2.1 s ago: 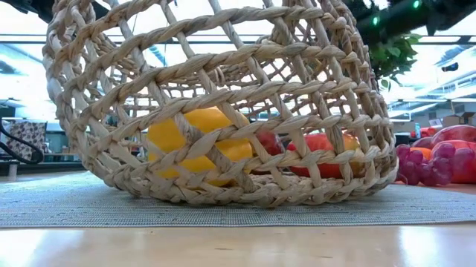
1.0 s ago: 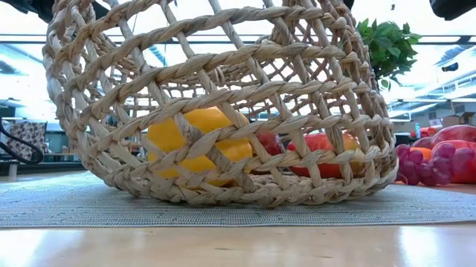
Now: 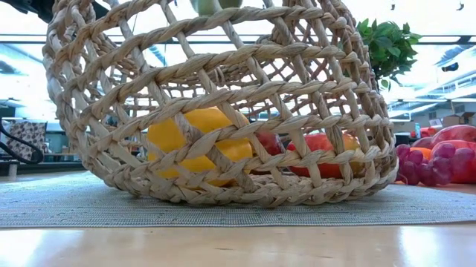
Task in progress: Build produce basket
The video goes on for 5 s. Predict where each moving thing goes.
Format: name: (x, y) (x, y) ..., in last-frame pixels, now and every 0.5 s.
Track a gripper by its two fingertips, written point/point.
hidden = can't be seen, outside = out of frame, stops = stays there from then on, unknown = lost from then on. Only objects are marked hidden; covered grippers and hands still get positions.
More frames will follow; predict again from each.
green pear: (216, 2) (193, 10) (194, 13) (195, 16) (196, 23) (198, 38) (200, 54) (160, 118) (132, 158) stops
black robot gripper: outside (190, 7)/(207, 15) (188, 11)/(206, 18) (187, 14)/(206, 22) (187, 20)/(206, 29) (191, 29)/(209, 41) (195, 38)/(211, 53) (189, 24)/(216, 32) outside outside (374, 73)/(338, 70)

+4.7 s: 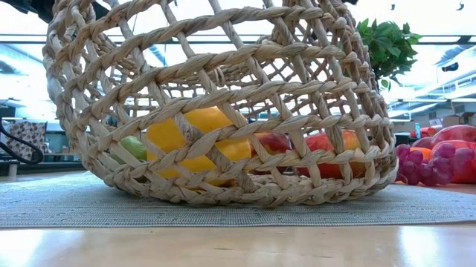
orange: (418, 161) (418, 161) (418, 161) (418, 161) (418, 161) (388, 146) (317, 86) (299, 28) hidden hidden hidden
black robot gripper: outside (374, 73)/(338, 70) (398, 131)/(353, 130) (404, 144)/(367, 143) (409, 157)/(380, 157) (387, 142)/(365, 143) (328, 82)/(302, 85) (312, 25)/(286, 30) outside outside outside

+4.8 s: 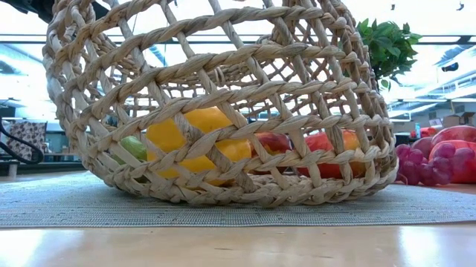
green pear: (132, 158) (132, 158) (132, 158) (132, 158) (148, 151) (141, 157) (137, 159) stops
orange: hidden hidden hidden (190, 4) (188, 47) (212, 61) (230, 104) (236, 125) (239, 139) stops
black robot gripper: outside outside outside (178, 13)/(207, 15) (182, 52)/(207, 52) (213, 62)/(223, 58) (204, 55)/(235, 40) outside outside (338, 63)/(309, 63) (376, 124)/(335, 124)

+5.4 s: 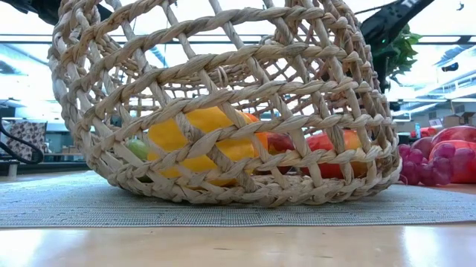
green apple: hidden hidden (350, 121) (311, 46) hidden hidden hidden hidden hidden (199, 45) (228, 95)
black robot gripper: (376, 145)/(338, 145) (387, 157)/(357, 157) (364, 119)/(335, 121) (326, 43)/(296, 46) outside outside outside outside outside (197, 23)/(218, 38) (226, 63)/(244, 58)

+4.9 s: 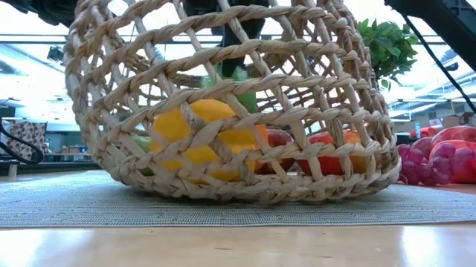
red apple: (456, 145) (456, 145) (456, 145) (456, 145) (456, 145) (455, 146) (454, 146) (411, 122) (357, 93) hidden hidden
black robot gripper: (225, 77)/(242, 71) (229, 5)/(251, 6) outside outside (437, 121)/(388, 114) (438, 134)/(413, 125) (439, 148)/(438, 137) (410, 124)/(397, 119) (374, 91)/(341, 93) outside outside

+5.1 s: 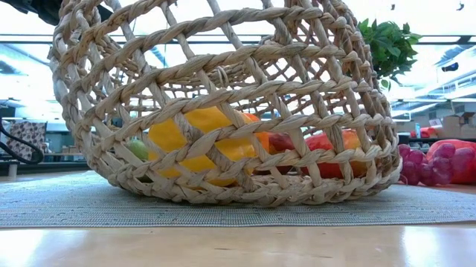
red apple: hidden hidden hidden (187, 20) (209, 54) (226, 76) (237, 90) (245, 101) stops
black robot gripper: outside outside outside (208, 30)/(195, 21) (219, 43)/(217, 46) outside outside outside (305, 114)/(285, 114) (306, 144)/(282, 144) (312, 156)/(286, 156)

